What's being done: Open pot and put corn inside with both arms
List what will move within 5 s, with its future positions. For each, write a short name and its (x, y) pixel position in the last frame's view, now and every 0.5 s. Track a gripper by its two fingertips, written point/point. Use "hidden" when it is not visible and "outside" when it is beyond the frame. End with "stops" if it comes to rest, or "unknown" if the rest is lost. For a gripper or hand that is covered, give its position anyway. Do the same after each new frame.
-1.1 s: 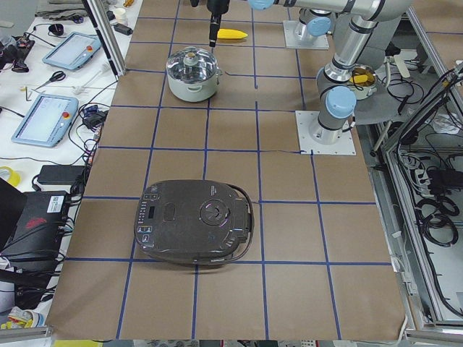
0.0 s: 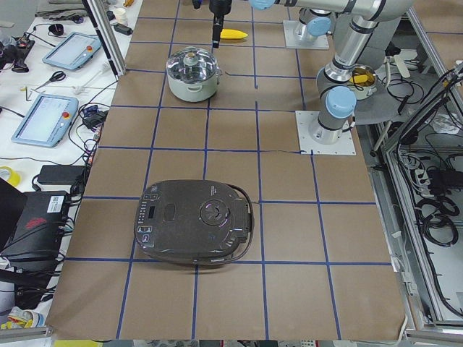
robot's left gripper: (215, 49)/(217, 35) (218, 50)/(220, 36) (221, 51)/(222, 37) (222, 50)/(224, 36) (212, 54)/(212, 39) (189, 51)/(189, 37) (186, 61)/(186, 48) (186, 66)/(186, 54) (187, 67)/(188, 56) (189, 66)/(189, 56) (192, 67)/(192, 59)
robot's right gripper: outside outside outside outside outside outside (221, 3)/outside (224, 23)/(224, 14) (226, 38)/(226, 30) (227, 43)/(227, 35) (227, 40)/(227, 36)

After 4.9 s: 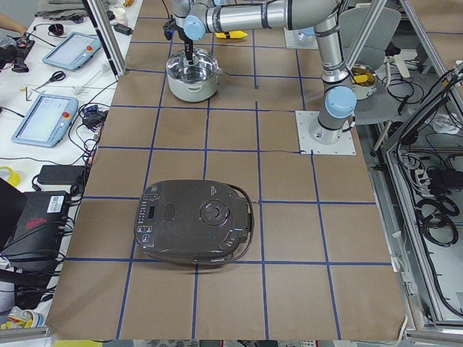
glass pot lid: (192, 64) (188, 70) (184, 77) (183, 91) (191, 124) (195, 140) (197, 146) (198, 148) stops
yellow corn cob: (231, 34) hidden hidden hidden (189, 39) (190, 47) (191, 60) (192, 68) (193, 74) stops
robot's left gripper: (191, 67)/(191, 58) (191, 63)/(191, 56) (186, 57)/(187, 50) (183, 95)/(183, 87) (190, 131)/(190, 123) (195, 141)/(195, 133) (197, 148)/(197, 139) (199, 149)/(198, 141) (198, 150)/(197, 141) (192, 139)/(191, 125) (189, 89)/(187, 75)
robot's right gripper: (227, 42)/(228, 37) (220, 33)/(220, 28) (209, 22)/(209, 18) (196, 21)/(198, 17) (186, 39)/(188, 35) (189, 58)/(190, 54) (190, 69)/(190, 65) (188, 72)/(188, 65) (191, 58)/(191, 48) (191, 23)/(194, 14) outside

